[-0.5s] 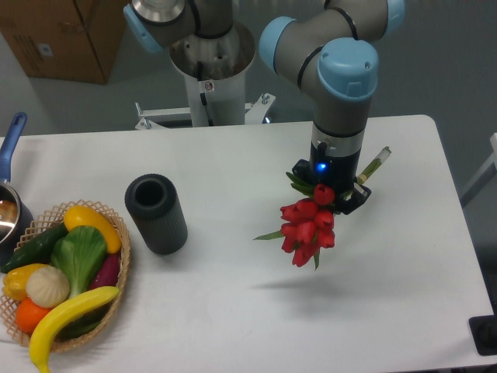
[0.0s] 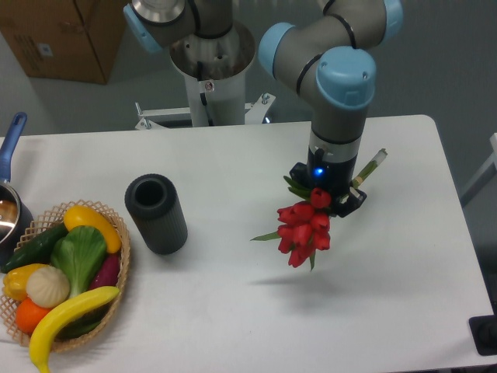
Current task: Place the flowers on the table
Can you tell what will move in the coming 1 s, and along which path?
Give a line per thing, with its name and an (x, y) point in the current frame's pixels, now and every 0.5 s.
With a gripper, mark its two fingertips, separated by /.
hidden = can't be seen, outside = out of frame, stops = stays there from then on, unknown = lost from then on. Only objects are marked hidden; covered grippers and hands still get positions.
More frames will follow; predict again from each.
red tulip bouquet: (314, 218) (297, 229) (318, 280)
black robot gripper: (316, 206)/(328, 212) (300, 220)/(312, 226) (287, 223)/(327, 246)

